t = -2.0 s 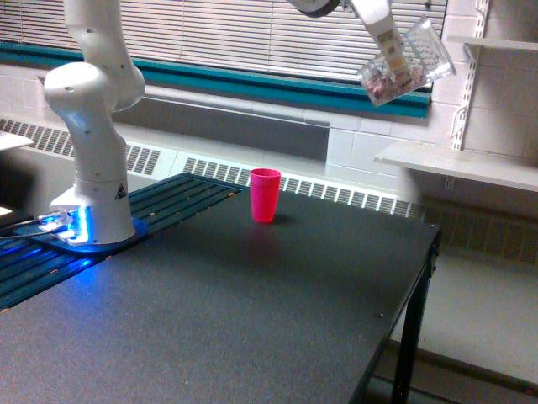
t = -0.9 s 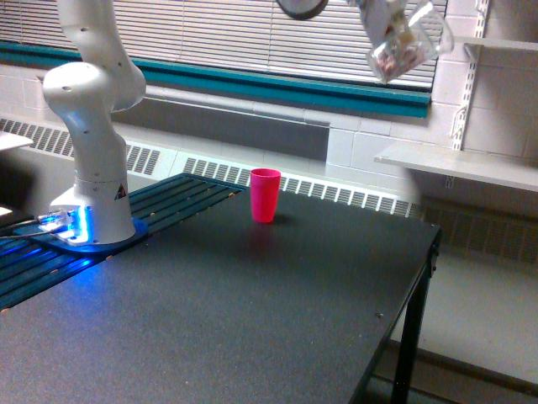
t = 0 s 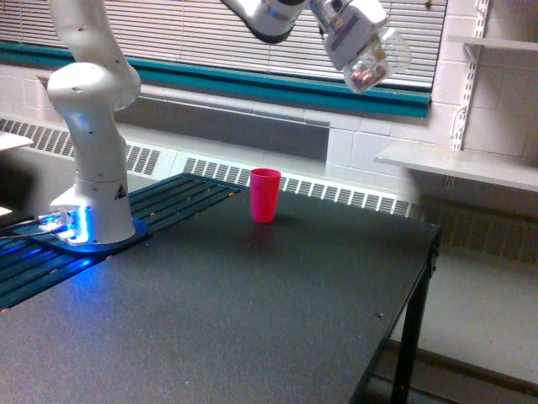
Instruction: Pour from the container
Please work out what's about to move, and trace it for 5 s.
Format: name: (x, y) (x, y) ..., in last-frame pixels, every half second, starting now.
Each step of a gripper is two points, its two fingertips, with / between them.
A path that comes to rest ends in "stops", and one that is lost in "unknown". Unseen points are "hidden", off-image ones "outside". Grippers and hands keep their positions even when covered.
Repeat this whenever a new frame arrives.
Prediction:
clear plastic container: (377, 61) (354, 87) (336, 105) (321, 117) (308, 126) (295, 135) (286, 140) (279, 143) (273, 146) (268, 151) (267, 154)
small wrapped candy: (371, 77) (346, 103) (328, 120) (313, 131) (300, 139) (287, 147) (278, 152) (271, 155) (265, 158) (262, 162) (263, 166)
small wrapped candy: (364, 80) (340, 104) (322, 122) (307, 133) (294, 141) (281, 149) (272, 154) (266, 156) (261, 159) (256, 164) (256, 166)
small wrapped candy: (358, 77) (335, 102) (317, 119) (302, 131) (289, 139) (277, 147) (268, 152) (261, 154) (256, 157) (251, 161) (251, 163)
gripper: (377, 68)/(375, 70) (354, 96)/(352, 97) (337, 110)/(335, 112) (316, 132)/(314, 133) (305, 138)/(303, 139) (294, 141)/(292, 142) (283, 150)/(281, 151) (277, 149)/(275, 150) (272, 153)/(270, 154) (266, 160)/(264, 160) (265, 160)/(263, 161)

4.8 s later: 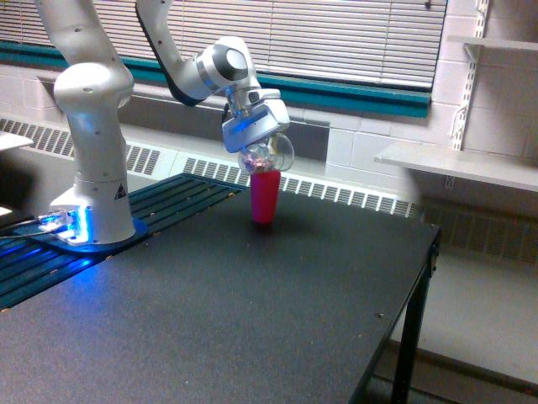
clear plastic container: (266, 153) (269, 154) (271, 153) (271, 151) (266, 154) (262, 154) (262, 151) (257, 154) (253, 153) (257, 145) (260, 141)
small wrapped candy: (261, 164) (267, 168) (272, 168) (283, 195) (288, 215) stops
small wrapped candy: (255, 166) (259, 166) (263, 164) (263, 161) (259, 163) (255, 163) (255, 162) (250, 165) (246, 165) (250, 157) (255, 154)
small wrapped candy: (250, 162) (253, 163) (256, 162) (255, 160) (251, 162) (247, 162) (247, 160) (243, 162) (240, 163) (244, 155) (247, 151)
gripper: (265, 159)/(263, 160) (267, 161)/(265, 162) (271, 159)/(269, 159) (272, 154)/(270, 155) (266, 160)/(263, 160) (262, 160)/(260, 161) (261, 156)/(258, 157) (258, 158)/(255, 159) (251, 162)/(248, 162) (257, 152)/(255, 153) (257, 146)/(255, 147)

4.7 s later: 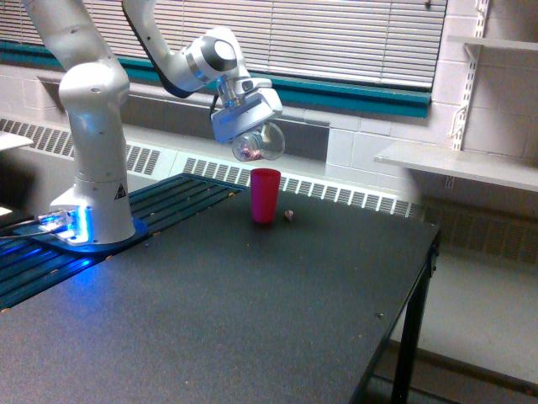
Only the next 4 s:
clear plastic container: (259, 141) (261, 141) (263, 140) (262, 145) (262, 148) (262, 148) (265, 147) (267, 151) (269, 149)
small wrapped candy: (252, 154) (256, 153) (261, 152) (260, 156) (261, 158) (264, 160) (283, 171) (308, 209) (308, 209)
small wrapped candy: (245, 151) (249, 151) (252, 150) (252, 153) (252, 156) (255, 157) (274, 166) (286, 195) (290, 195)
gripper: (258, 148)/(256, 149) (257, 147)/(255, 148) (263, 145)/(261, 146) (261, 150)/(259, 151) (262, 152)/(260, 154) (262, 151)/(259, 152) (265, 149)/(262, 150) (267, 153)/(265, 154) (269, 152)/(267, 153)

